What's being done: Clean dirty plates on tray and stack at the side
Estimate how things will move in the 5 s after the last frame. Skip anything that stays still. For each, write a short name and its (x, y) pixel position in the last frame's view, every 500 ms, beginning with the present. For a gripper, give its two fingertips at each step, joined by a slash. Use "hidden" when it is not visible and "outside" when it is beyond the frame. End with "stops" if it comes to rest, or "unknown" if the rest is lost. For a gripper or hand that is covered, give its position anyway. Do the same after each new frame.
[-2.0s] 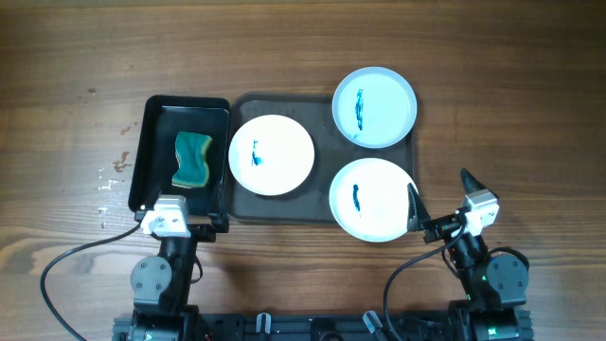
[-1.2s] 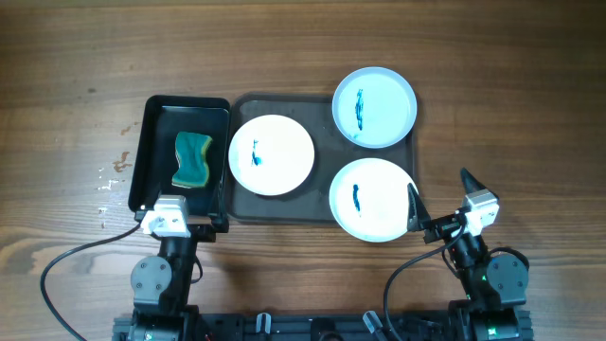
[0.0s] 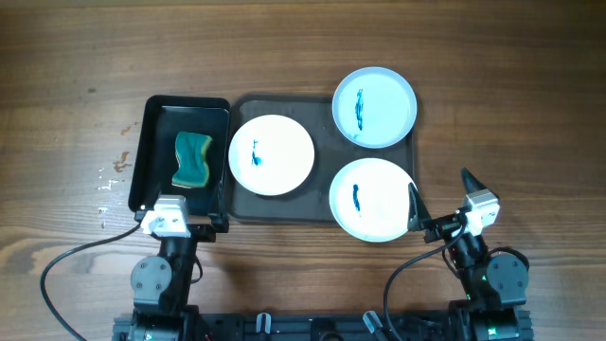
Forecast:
robot's left gripper: (165, 181)/(215, 182) (164, 181)/(215, 182) (155, 178)/(208, 178) (145, 148)/(203, 147) (185, 135)/(234, 131) (196, 139)/(242, 133) (133, 151)/(180, 126) (134, 156)/(179, 132) (133, 152)/(178, 127) (138, 148)/(174, 128) (162, 156)/(194, 145)
robot's right gripper: (411, 184)/(460, 170) (413, 182)/(463, 167) (409, 167)/(459, 148) (390, 141)/(432, 123) (383, 136)/(422, 128) (379, 137)/(407, 138) (334, 127)/(353, 129) (312, 142)/(323, 145) (308, 154)/(315, 155) stops

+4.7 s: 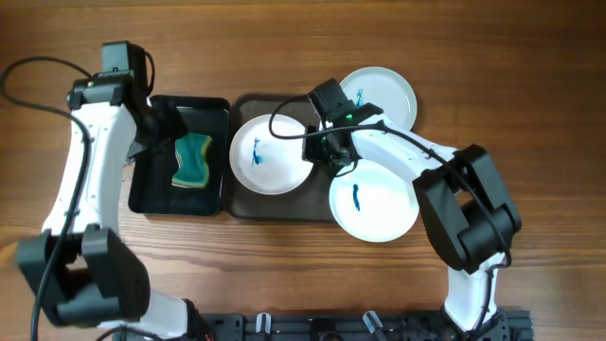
green and yellow sponge: (192, 160) (192, 160) (193, 160) (194, 161) (194, 163) (196, 153) (240, 145) (255, 148) (270, 147) (287, 144) (279, 151)
robot's left gripper: (146, 150)/(179, 134) (169, 158)/(199, 148) (183, 170)/(204, 164) (185, 166)/(204, 162) (194, 163)/(194, 163) (193, 155)/(193, 155) (243, 139)/(243, 139) (255, 148)/(255, 148) (268, 149)/(269, 149) (289, 150)/(289, 149) (288, 156)/(288, 156)

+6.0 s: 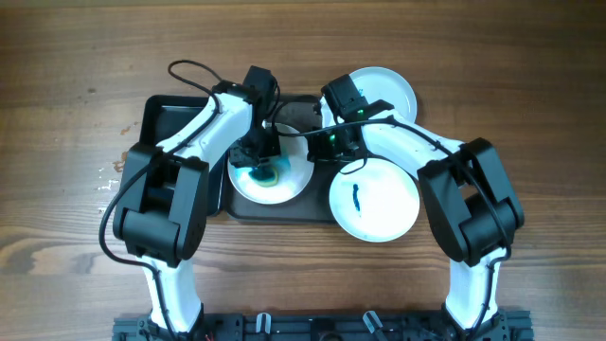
green and yellow sponge: (264, 164) (262, 162) (260, 159) (258, 155) (287, 157) (262, 154) (257, 158) (252, 161) (248, 132) (196, 125) (184, 125)
white plate: (271, 164) (272, 161) (274, 158) (276, 155) (279, 152) (276, 155) (277, 155) (278, 155) (278, 152) (280, 146) (283, 129)
robot's left gripper: (264, 166)/(264, 166) (245, 163)/(245, 163) (277, 157)/(277, 157) (256, 158)/(256, 158) (288, 156)/(288, 156) (258, 157)/(259, 157) (297, 160)/(297, 160) (253, 162)/(253, 162) (254, 130)/(254, 130) (185, 123)/(185, 123) (181, 123)/(181, 123)
robot's right gripper: (310, 157)/(310, 157) (309, 157)/(310, 157) (317, 154)/(317, 154) (317, 156)/(317, 156) (318, 156)/(319, 156) (317, 156)/(317, 156) (319, 155)/(319, 155) (318, 155)/(318, 155) (318, 155)/(318, 155) (322, 145)/(322, 145) (331, 123)/(331, 123)

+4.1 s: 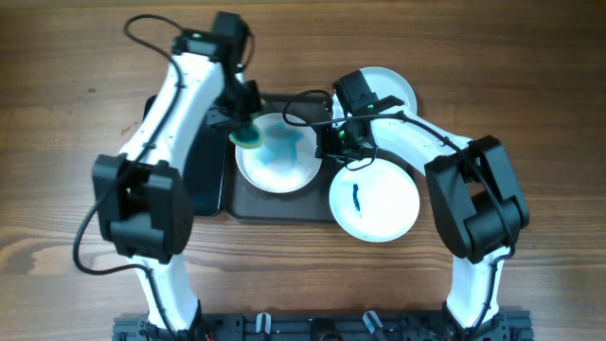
green and yellow sponge: (246, 125) (184, 125) stops
white plate: (278, 152) (280, 144) (284, 125) (287, 104) (277, 115) (275, 122) (299, 123) (380, 118) (464, 126) (471, 141) (469, 144)
robot's left gripper: (245, 124)/(245, 124) (181, 123)/(181, 123) stops
robot's right gripper: (318, 155)/(318, 155) (323, 138)/(323, 137) (329, 120)/(330, 120) (317, 100)/(317, 100) (319, 94)/(319, 93) (320, 107)/(320, 106) (327, 133)/(327, 133) (433, 124)/(433, 124) (514, 159)/(514, 159) (496, 165)/(504, 174) (466, 164)/(479, 176)

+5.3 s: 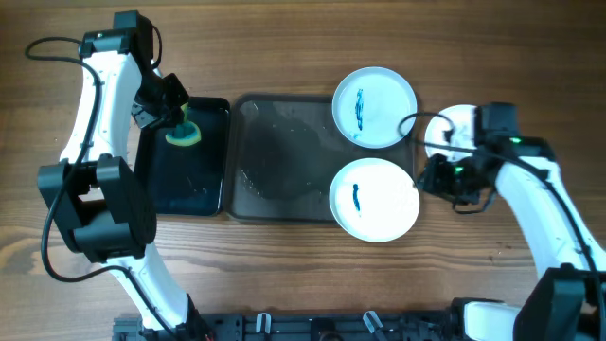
green and yellow sponge: (184, 125) (184, 125) (184, 125) (184, 125) (184, 125) (184, 125) (184, 125) (194, 125) (249, 134) (285, 153) (287, 157)
white plate: (374, 200) (374, 200) (374, 200) (373, 199) (359, 192) (313, 183) (300, 170) (289, 160) stops
robot's left gripper: (180, 123)/(180, 123) (180, 123)/(180, 123) (180, 123)/(180, 123) (180, 123)/(180, 123) (180, 123)/(180, 123) (180, 123)/(180, 123) (180, 124)/(180, 123) (186, 123)/(186, 123) (267, 130)/(268, 130) (285, 153)/(285, 153) (275, 157)/(275, 157)
robot's right gripper: (413, 186)/(430, 191) (412, 201)/(424, 203) (416, 201)/(421, 201) (417, 199)/(419, 199) (408, 199)/(408, 199) (348, 168)/(349, 168) (327, 162)/(338, 164) (327, 164)/(328, 164) stops

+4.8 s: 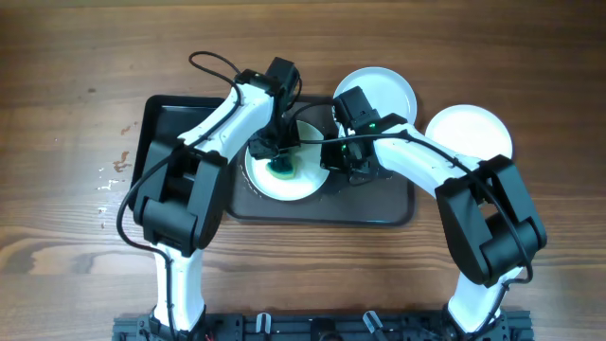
green and yellow sponge: (282, 157) (294, 156) (302, 156) (298, 157) (295, 159) (294, 161) (293, 164) (280, 163) (268, 162) (265, 158) (261, 154)
robot's left gripper: (281, 157)/(282, 157) (264, 158)/(264, 158) (301, 156)/(301, 156) (265, 160)/(265, 160) (299, 152)/(300, 152) (259, 156)/(259, 156) (297, 166)/(297, 166) (294, 154)/(294, 154) (265, 163)/(265, 163) (302, 154)/(302, 154) (256, 156)/(256, 156)

